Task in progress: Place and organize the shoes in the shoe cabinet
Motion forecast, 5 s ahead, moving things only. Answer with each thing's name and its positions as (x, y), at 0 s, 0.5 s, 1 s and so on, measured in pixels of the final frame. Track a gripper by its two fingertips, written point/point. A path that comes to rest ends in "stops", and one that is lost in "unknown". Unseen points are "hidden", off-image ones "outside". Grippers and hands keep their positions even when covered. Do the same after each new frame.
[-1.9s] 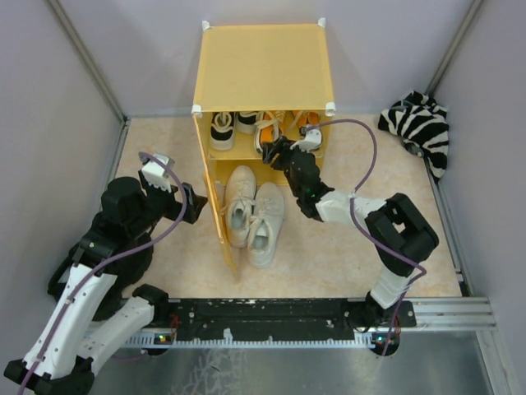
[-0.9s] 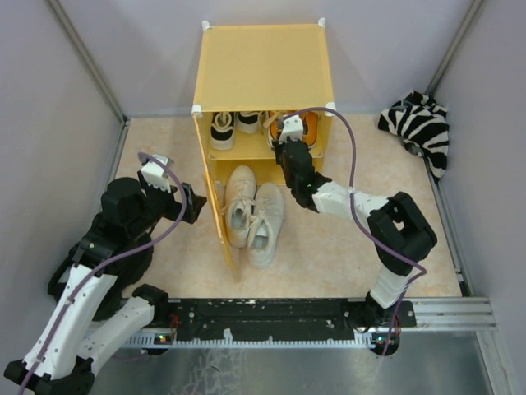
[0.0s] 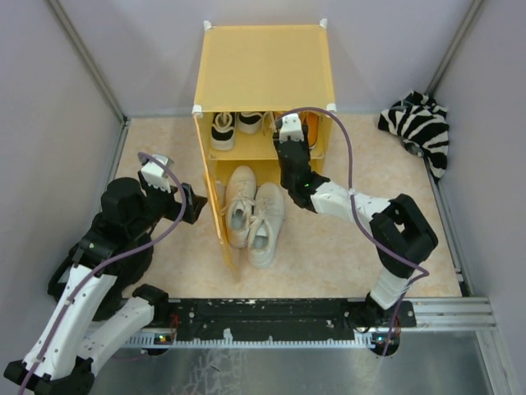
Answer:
white sneaker: (239, 206) (239, 206) (239, 206) (239, 206) (239, 206) (239, 206) (239, 206) (239, 205) (237, 204) (237, 200) (246, 189)
white sneaker: (265, 225) (265, 225) (265, 225) (265, 225) (265, 225) (265, 225) (265, 226) (265, 226) (264, 225) (266, 218) (288, 191)
yellow cabinet door: (216, 202) (216, 202) (216, 202) (216, 202) (216, 202) (216, 202) (215, 202) (214, 202) (213, 202) (208, 203) (206, 203)
robot's left gripper: (179, 189)/(206, 198) (178, 188)/(205, 197) (149, 165)/(182, 173) (185, 122)/(212, 133) (214, 133)/(235, 142) (195, 141)/(221, 152) (175, 151)/(204, 161) (174, 156)/(203, 166) (172, 157)/(201, 167) stops
robot's right gripper: (289, 140)/(301, 138) (291, 146)/(311, 141) (304, 188)/(323, 183) (301, 214)/(318, 211) (297, 225)/(314, 222) (262, 220)/(279, 216) (247, 225)/(264, 223) (242, 231)/(260, 229) (239, 225)/(257, 225) (244, 218)/(247, 218) (274, 196)/(275, 195)

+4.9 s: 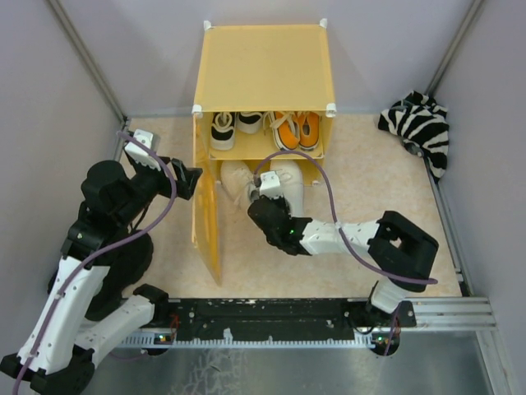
white sneaker: (246, 189) (248, 189) (248, 189) (248, 189) (247, 188) (248, 187) (254, 182) (259, 176) stops
white sneaker: (287, 193) (297, 176) stops
robot's right gripper: (272, 199)/(273, 198) (278, 171)/(289, 170) (265, 173)/(281, 167) (260, 204)/(273, 196) (255, 206)/(267, 196) (250, 206)/(254, 199) (256, 197)/(256, 196) (249, 180)/(252, 179) (235, 175)/(251, 167) (257, 210)/(267, 204) (257, 204)/(266, 200)

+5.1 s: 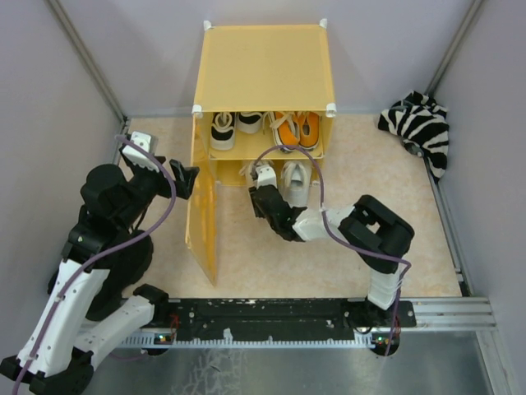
white sneaker: (261, 174) (258, 163) (254, 162) (252, 162) (251, 162) (251, 162) (251, 162) (251, 162) (251, 162) (251, 162) hidden
white sneaker: (297, 174) (297, 174) (297, 174) (297, 174) (297, 173) (291, 168) (287, 165) (288, 165) (288, 165) (288, 165) hidden
yellow cabinet door: (201, 203) (200, 203) (200, 203) (202, 203) (204, 203) (204, 203) (203, 203) (201, 203) (206, 203) (244, 187) (265, 158)
robot's left gripper: (166, 158)/(197, 167) (164, 158)/(196, 167) (164, 158)/(196, 167) (166, 158)/(197, 167) (170, 156)/(201, 166) (167, 157)/(199, 166) (167, 157)/(198, 166) (152, 157)/(185, 162) (148, 175)/(179, 171) (210, 186)/(231, 187) (237, 161)/(259, 163)
robot's right gripper: (257, 199)/(266, 196) (251, 172)/(260, 170) (248, 179)/(260, 175) (281, 213)/(294, 210) (298, 208)/(310, 207) (288, 183)/(300, 182) (299, 172)/(310, 172) (291, 182)/(303, 181) (317, 190)/(332, 189) (338, 191)/(366, 192) (327, 206)/(353, 206)

